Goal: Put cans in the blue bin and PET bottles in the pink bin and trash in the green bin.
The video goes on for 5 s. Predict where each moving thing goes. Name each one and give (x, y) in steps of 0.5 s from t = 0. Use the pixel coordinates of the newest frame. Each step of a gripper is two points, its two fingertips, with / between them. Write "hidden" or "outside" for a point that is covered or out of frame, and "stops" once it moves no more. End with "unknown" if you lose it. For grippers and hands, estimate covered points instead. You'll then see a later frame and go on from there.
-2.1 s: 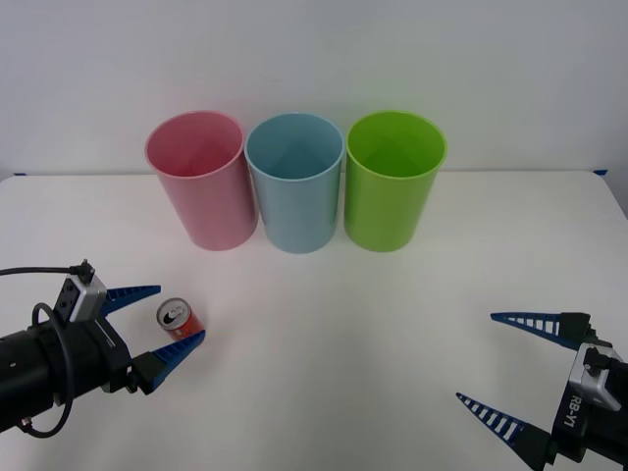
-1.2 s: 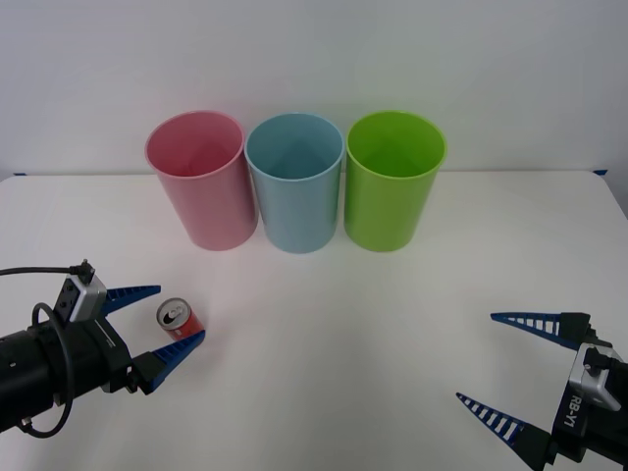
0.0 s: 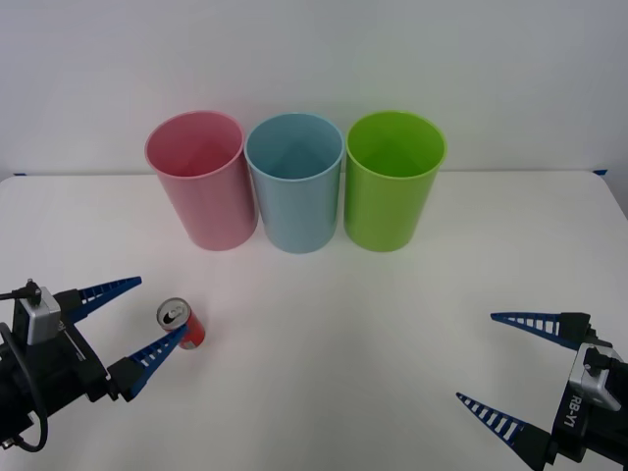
red soda can: (181, 323) (181, 323) (181, 323) (181, 323) (181, 323) (181, 323) (181, 323) (181, 323) (181, 323) (179, 313) (181, 310)
robot's left gripper: (184, 327)/(142, 282) (141, 330)/(100, 287) (120, 351)/(81, 308) (136, 353)/(98, 314) (157, 348)/(121, 309) (181, 340)/(146, 302) (201, 325)/(166, 288) (207, 322)/(172, 285) (209, 321)/(180, 289) (198, 307)/(194, 303) (199, 303)/(196, 300)

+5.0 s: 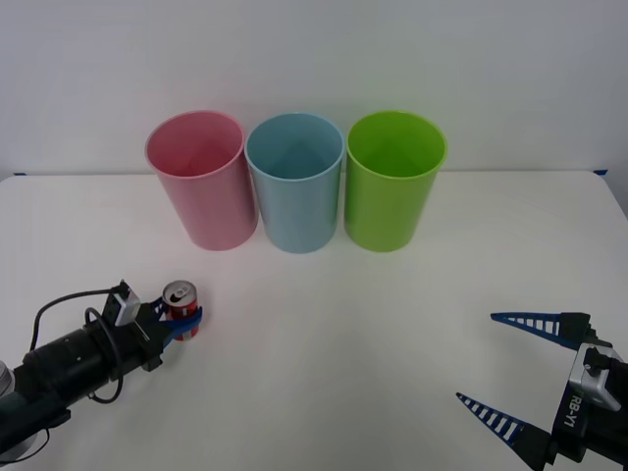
red soda can: (181, 310) (182, 302) (180, 270) (178, 232) (175, 194) (188, 136) (205, 87) (226, 79) (246, 95) (266, 103) (275, 104)
robot's left gripper: (199, 303)/(196, 300) (207, 302)/(204, 297) (198, 287)/(195, 283) (196, 251)/(193, 247) (198, 191)/(194, 187) (209, 120)/(205, 116) (228, 71)/(223, 69) (245, 68)/(240, 66) (265, 85)/(260, 83) (284, 100)/(280, 98) (292, 96)/(288, 94)

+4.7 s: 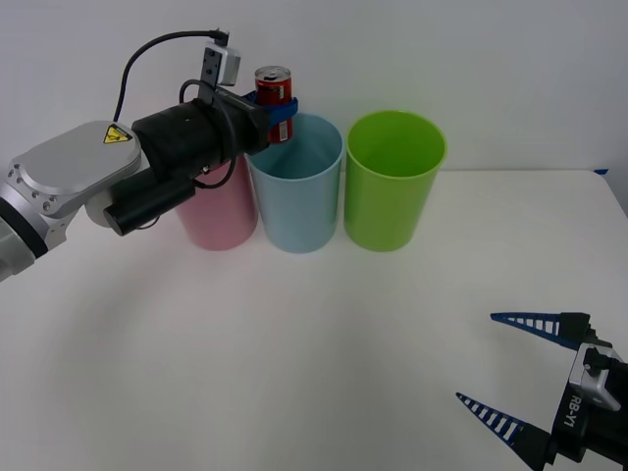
robot's left gripper: (292, 98)/(287, 96) (294, 98)/(286, 95) (312, 101)/(267, 80) (313, 97)/(266, 74) (316, 81)/(267, 59) (317, 42)/(266, 24) outside outside (219, 40)/(181, 3) (176, 148)/(144, 93) (174, 226)/(140, 171)

